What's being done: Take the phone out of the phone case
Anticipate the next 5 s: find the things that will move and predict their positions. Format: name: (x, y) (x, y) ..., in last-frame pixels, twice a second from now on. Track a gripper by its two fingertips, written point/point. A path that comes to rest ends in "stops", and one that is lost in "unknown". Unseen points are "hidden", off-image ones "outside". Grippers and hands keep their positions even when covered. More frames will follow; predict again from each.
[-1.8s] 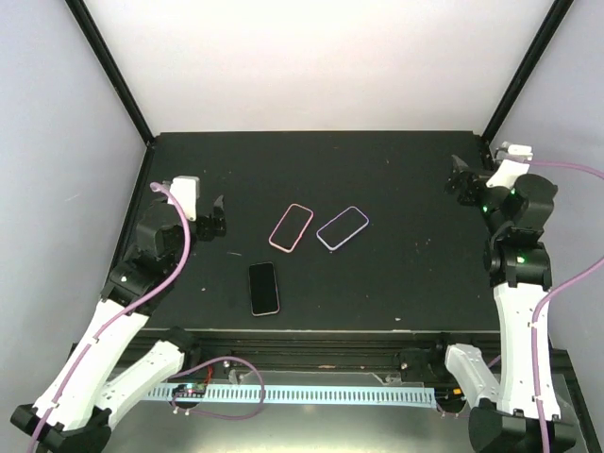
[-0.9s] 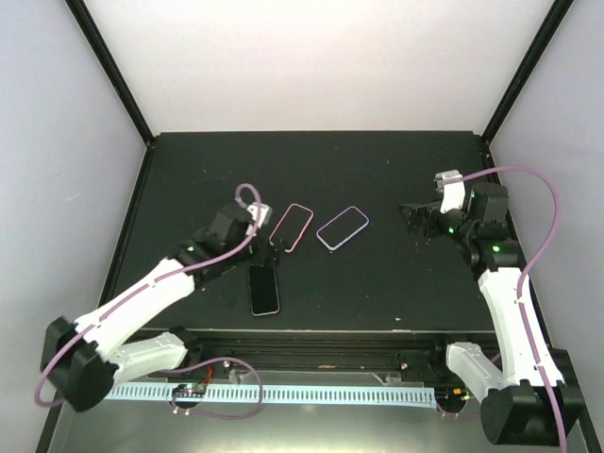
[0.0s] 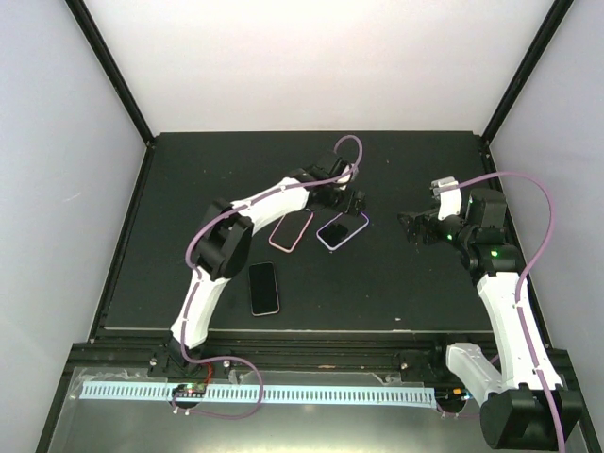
lavender phone case: (343, 227) (343, 227) (344, 241) (333, 258) (331, 260) (331, 260) (331, 260) (330, 267) (329, 269) (332, 268) (338, 266)
black phone with dark edges: (343, 227) (343, 227) (344, 241) (333, 258) (331, 260) (331, 260) (331, 260) (330, 267) (329, 269) (332, 268) (338, 266)
left gripper: (361, 196)/(355, 216) (366, 199)/(352, 225) (378, 222)/(358, 238) (373, 230)/(360, 247) (302, 232)/(288, 254) (250, 231)/(246, 258) (236, 225)/(236, 254) (234, 224)/(235, 253) (233, 224)/(235, 253) (233, 224)/(235, 253) (240, 226)/(240, 254)
right gripper: (397, 214)/(409, 240) (398, 214)/(409, 240) (399, 214)/(410, 240) (400, 213)/(410, 239) (377, 222)/(391, 242) (341, 234)/(352, 253) (322, 234)/(333, 250) (308, 252)/(321, 268) (310, 265)/(325, 278) (316, 265)/(330, 279) (329, 267)/(345, 280)

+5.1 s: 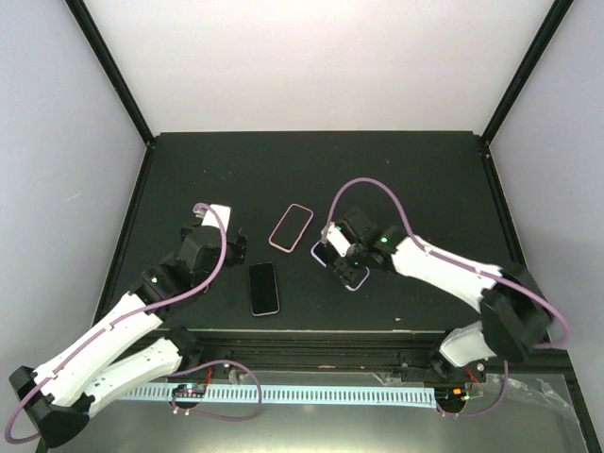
lavender phone case: (340, 265) (331, 249) (330, 249) (330, 248) (328, 246) (309, 245) (310, 276) (316, 282) (315, 280) (313, 279) (316, 245)
black phone with dark edges: (340, 265) (331, 249) (330, 249) (330, 248) (328, 246) (309, 245) (310, 276) (316, 282) (315, 280) (313, 279) (316, 245)
left gripper: (243, 227)/(242, 254) (297, 256)/(287, 275) (318, 251)/(310, 268) (325, 243)/(318, 262) (322, 240)/(316, 256) (304, 241)/(298, 250) (303, 272)/(297, 278) (313, 276)/(306, 283) (320, 274)/(313, 280) (319, 272)/(312, 278) (321, 237)/(314, 244)
right gripper: (333, 268)/(350, 281) (325, 261)/(342, 274) (325, 260)/(342, 274) (325, 260)/(342, 274) (324, 257)/(340, 271) (320, 255)/(334, 267) (326, 287)/(333, 293) (326, 285)/(334, 290) (325, 283)/(333, 289) (328, 288)/(335, 293) (340, 260)/(334, 286)

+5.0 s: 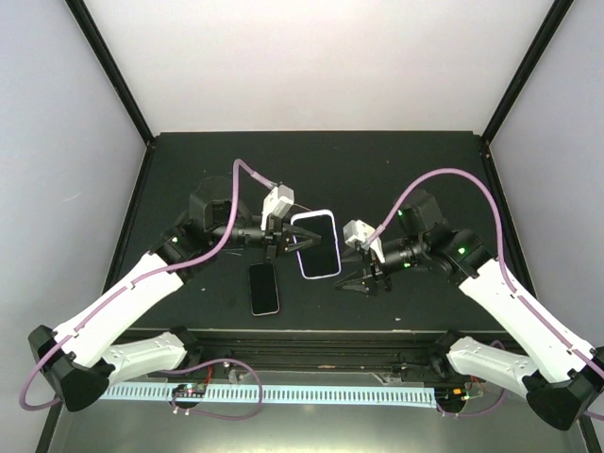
lavender phone case: (316, 244) (306, 255) (306, 259) (306, 261) (307, 267) (310, 265) (312, 262) (311, 256) (309, 252) (303, 252) (298, 244)
black phone with dark edges: (316, 244) (306, 255) (306, 259) (306, 261) (307, 267) (310, 265) (312, 262) (311, 257) (309, 253) (303, 254) (298, 245)
left gripper: (321, 237)/(314, 243) (310, 250)/(304, 255) (310, 254)/(303, 258) (310, 255)/(304, 259) (311, 259)/(304, 263) (314, 258)/(306, 262) (317, 255)/(309, 260) (315, 249)/(309, 254) (313, 246)/(307, 251) (309, 246)/(302, 252) (304, 237)/(297, 244)
right gripper: (340, 260)/(334, 286) (333, 265)/(333, 284) (333, 270)/(333, 288) (331, 275)/(331, 288) (331, 281)/(330, 293) (332, 277)/(332, 288) (332, 271)/(334, 281) (332, 264)/(333, 275) (331, 258)/(331, 269) (324, 263)/(323, 273) (320, 256)/(321, 265)

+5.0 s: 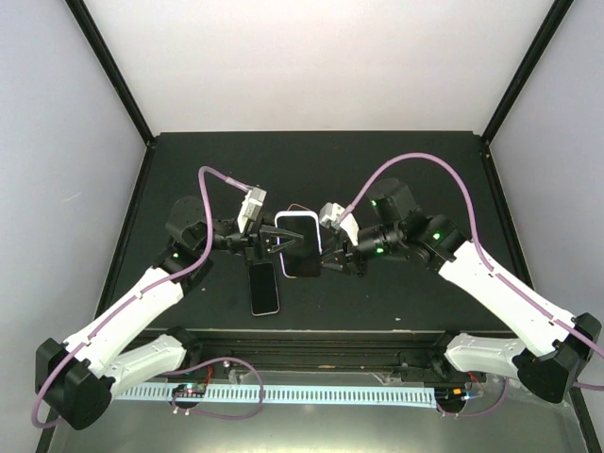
lavender phone case: (298, 243) (307, 216) (340, 217) (346, 229) (350, 242) (353, 251) (353, 250) (352, 250) (351, 246) (350, 245) (367, 238)
black phone with dark edges: (298, 245) (307, 218) (340, 217) (346, 229) (349, 242) (352, 251) (352, 250) (351, 250) (350, 247) (347, 246) (327, 242)
left gripper: (304, 237)/(297, 243) (303, 212)/(297, 221) (294, 210)/(287, 236) (307, 225)/(308, 248) (321, 241)/(332, 259) (332, 254)/(350, 267) (341, 267)/(352, 270) (337, 266)/(349, 269) (341, 264)/(351, 267) (334, 266)/(343, 266) (318, 258)/(326, 257)
right gripper: (320, 256)/(321, 265) (325, 235)/(326, 243) (349, 235)/(351, 244) (356, 238)/(359, 249) (361, 241)/(365, 253) (364, 243)/(370, 257) (365, 243)/(370, 257) (364, 244)/(369, 256) (364, 249)/(368, 258) (361, 248)/(365, 258) (376, 249)/(374, 258)

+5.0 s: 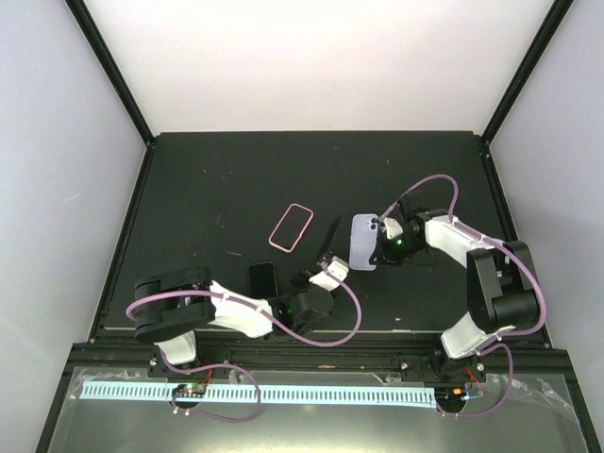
lavender phone case: (364, 242) (408, 189) (414, 196) (418, 203) (423, 210) stops
black phone with dark edges: (327, 242) (326, 243) (334, 235) (342, 227) (350, 220) stops
left gripper: (318, 258)/(327, 257) (315, 259)/(323, 258) (325, 250)/(333, 249) (334, 242)/(343, 240) (345, 234)/(354, 231) (351, 235)/(360, 231) (347, 233)/(358, 231) (317, 231)/(330, 222) (290, 219)/(305, 219) (290, 223)/(308, 224) (297, 230)/(315, 230)
right gripper: (373, 252)/(371, 261) (418, 198)/(418, 208) (417, 204)/(421, 216) (417, 211)/(424, 225) (416, 217)/(427, 233) (415, 214)/(426, 231) (415, 213)/(426, 230) (412, 214)/(424, 237) (402, 228)/(420, 253) stops

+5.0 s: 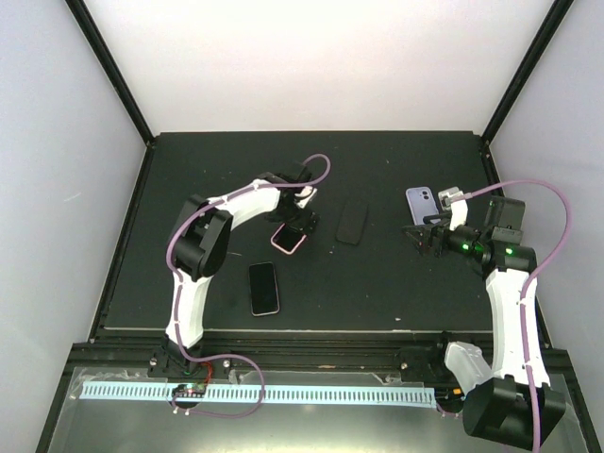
phone in pink case: (294, 230) (317, 277) (323, 276) (329, 275) (334, 274) (334, 274) (334, 274) (328, 266) (328, 229) (330, 224) (331, 222)
left gripper: (295, 226)/(313, 227) (320, 277)/(341, 272) (321, 272)/(344, 267) (321, 266)/(347, 263) (322, 262)/(352, 260) (319, 264)/(353, 262) (317, 267)/(355, 264) (312, 263)/(348, 258) (326, 233)/(340, 226) stops
right gripper: (402, 227)/(420, 252) (402, 227)/(420, 252) (402, 227)/(420, 252) (402, 227)/(420, 252) (402, 227)/(420, 252) (402, 227)/(420, 252) (402, 227)/(420, 252) (397, 229)/(415, 252) (372, 234)/(393, 253) (359, 237)/(373, 247) (352, 238)/(362, 244)

